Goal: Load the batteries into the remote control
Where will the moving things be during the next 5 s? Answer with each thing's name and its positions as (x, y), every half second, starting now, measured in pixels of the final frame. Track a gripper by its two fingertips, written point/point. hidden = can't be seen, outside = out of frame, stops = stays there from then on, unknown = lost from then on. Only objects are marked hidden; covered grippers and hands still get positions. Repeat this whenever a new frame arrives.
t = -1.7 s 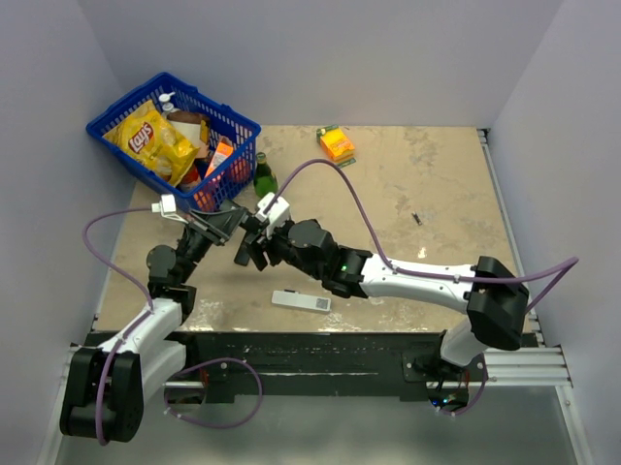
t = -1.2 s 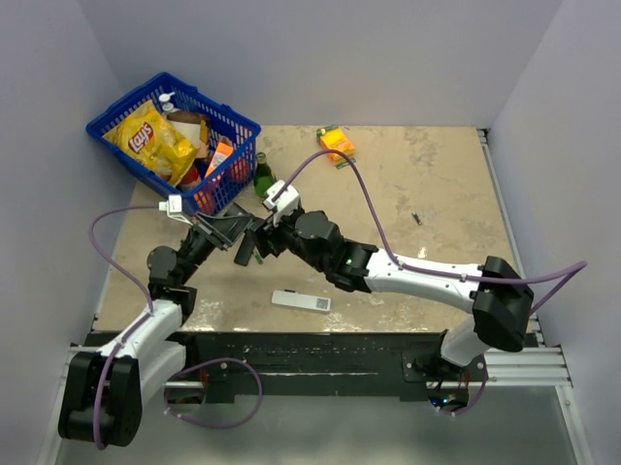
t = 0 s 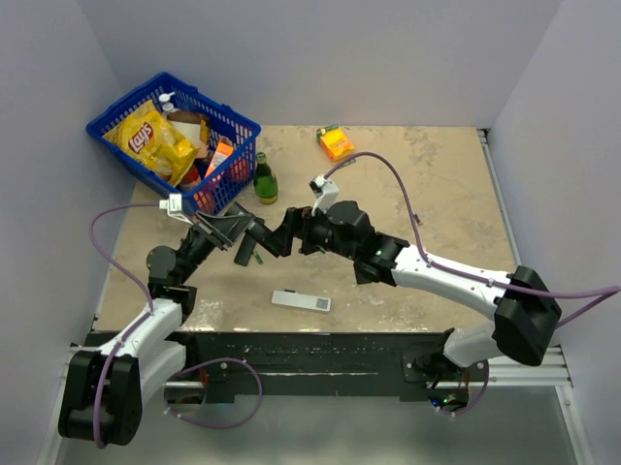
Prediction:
robot's right gripper: (266, 239)/(291, 232) (262, 239)/(287, 233) (262, 239)/(285, 234) (262, 240)/(282, 236) (264, 239)/(281, 234) (261, 242)/(277, 234) (256, 253)/(272, 244) (260, 252)/(281, 241) (267, 234)/(290, 220) (285, 237)/(296, 228) (274, 247)/(281, 240)

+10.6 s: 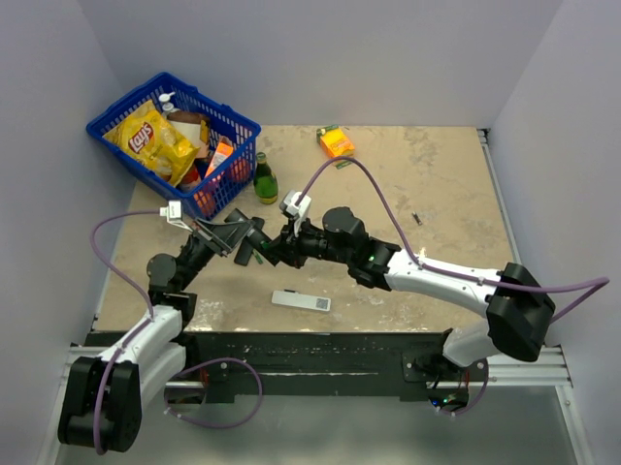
robot's right gripper: (265, 250)/(266, 248) (265, 251)/(266, 249) (266, 252)/(267, 250) (266, 255)/(268, 251) (265, 258)/(270, 250) (267, 256)/(278, 240) (268, 247)/(293, 227) (262, 246)/(288, 235) (260, 242)/(285, 233) stops

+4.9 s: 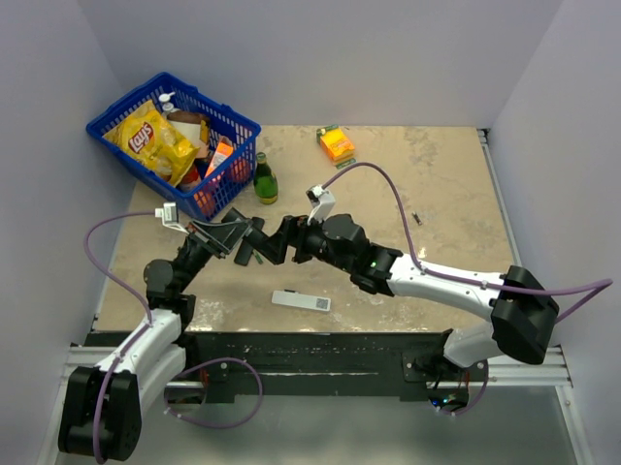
robot's right gripper: (260, 245)/(284, 238) (262, 243)/(285, 238) (259, 251)/(282, 242) (255, 245)/(281, 231) (260, 237)/(285, 227) (259, 238)/(284, 229) (260, 239)/(284, 231) (259, 240)/(283, 232) (258, 240)/(281, 231) (258, 228)/(284, 217) (276, 244)/(296, 226)

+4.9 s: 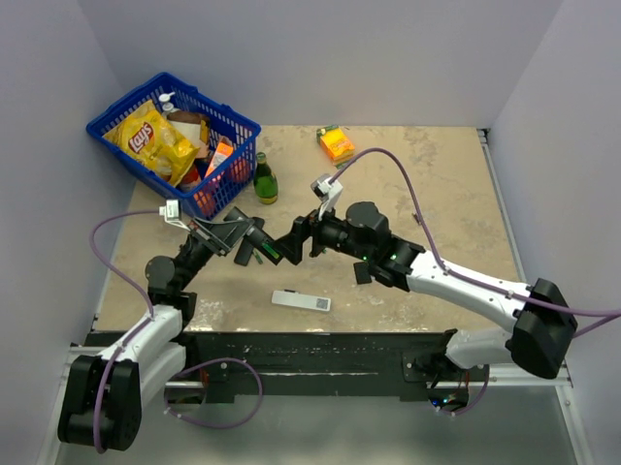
robot's right gripper: (272, 243)/(293, 224) (278, 255)/(295, 235) (275, 261)/(291, 241) (277, 263)/(293, 241) (278, 256)/(295, 236) (275, 257)/(291, 238) (278, 253)/(296, 234) (276, 234)/(283, 226) (265, 242)/(269, 238) (263, 243)/(266, 240) (261, 242)/(263, 241)

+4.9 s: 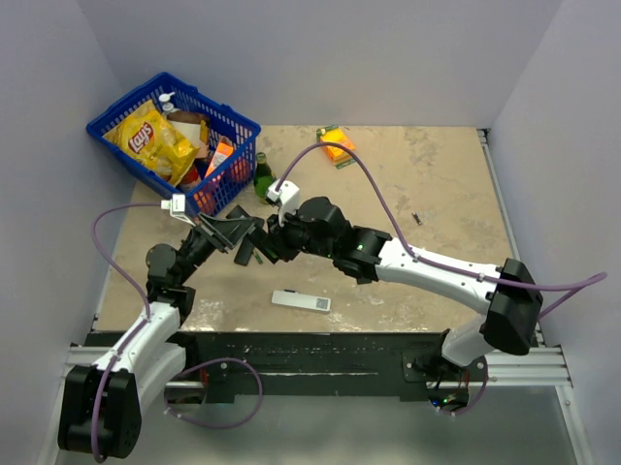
black remote control: (256, 234) (254, 233) (252, 232) (252, 233) (252, 233) (248, 233) (244, 232) stops
robot's left gripper: (253, 218)/(254, 218) (251, 216)/(252, 216) (247, 216)/(248, 215) (247, 216)/(249, 216) (246, 217)/(248, 217) (241, 217)/(242, 217) (234, 214)/(236, 214) stops
robot's right gripper: (262, 242)/(263, 241) (264, 244)/(265, 244) (270, 249)/(270, 249) (269, 246)/(272, 244) (265, 236)/(269, 233) (254, 242)/(262, 240) (252, 241)/(261, 239) (251, 238)/(260, 236) stops

